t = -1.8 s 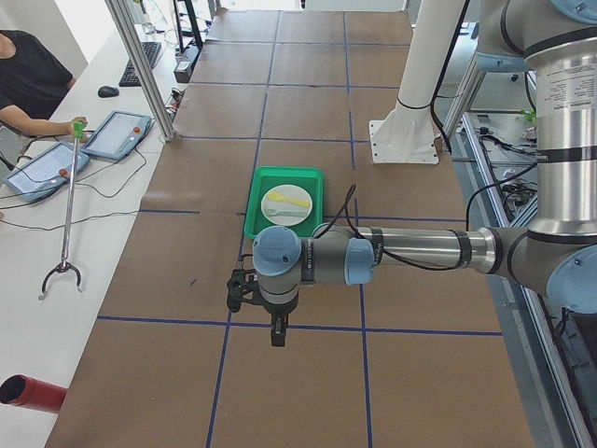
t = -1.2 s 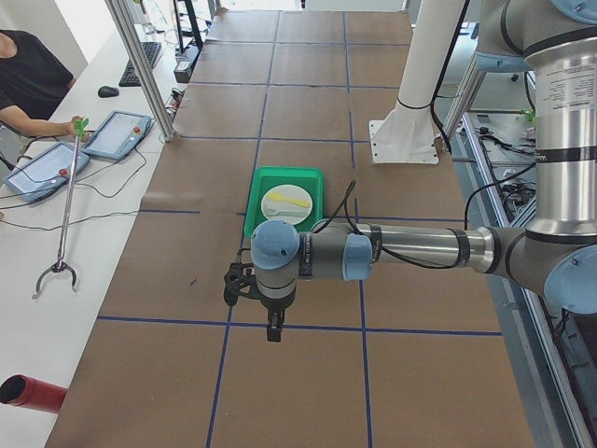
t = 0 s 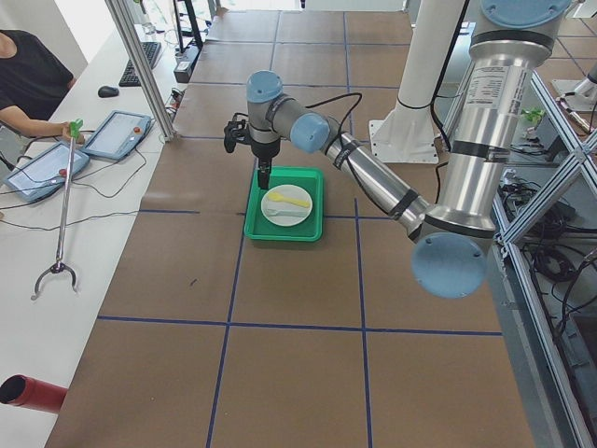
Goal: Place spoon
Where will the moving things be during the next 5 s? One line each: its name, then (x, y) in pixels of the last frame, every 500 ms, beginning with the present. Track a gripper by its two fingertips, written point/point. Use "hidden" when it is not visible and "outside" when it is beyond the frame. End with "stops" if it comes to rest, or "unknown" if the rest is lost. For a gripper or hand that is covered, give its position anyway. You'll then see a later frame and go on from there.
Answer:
yellow plastic spoon: (287, 200) (287, 200) (287, 200) (287, 200) (287, 200) (287, 200) (288, 195) (288, 186) (288, 182) stops
robot gripper: (263, 189)/(263, 186) (270, 196)/(270, 192) (277, 202)/(277, 199) (283, 207)/(283, 203) (286, 205)/(286, 201) (289, 203)/(289, 200) (291, 197)/(291, 194) (292, 189)/(292, 186) (293, 184)/(293, 182) stops

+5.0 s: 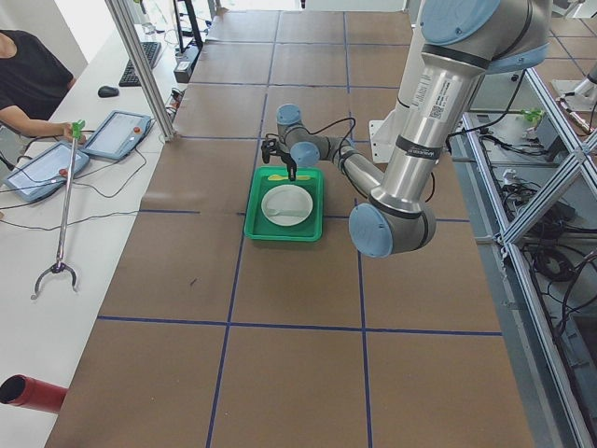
robot gripper: (292, 180)/(292, 177) (292, 179)/(292, 175) (287, 175)/(287, 172) (278, 170)/(279, 167) (248, 189)/(246, 186) (230, 226)/(225, 222) (245, 277)/(243, 273) (261, 329)/(260, 324) (268, 348)/(268, 344) (270, 350)/(270, 346) (272, 352)/(272, 347)

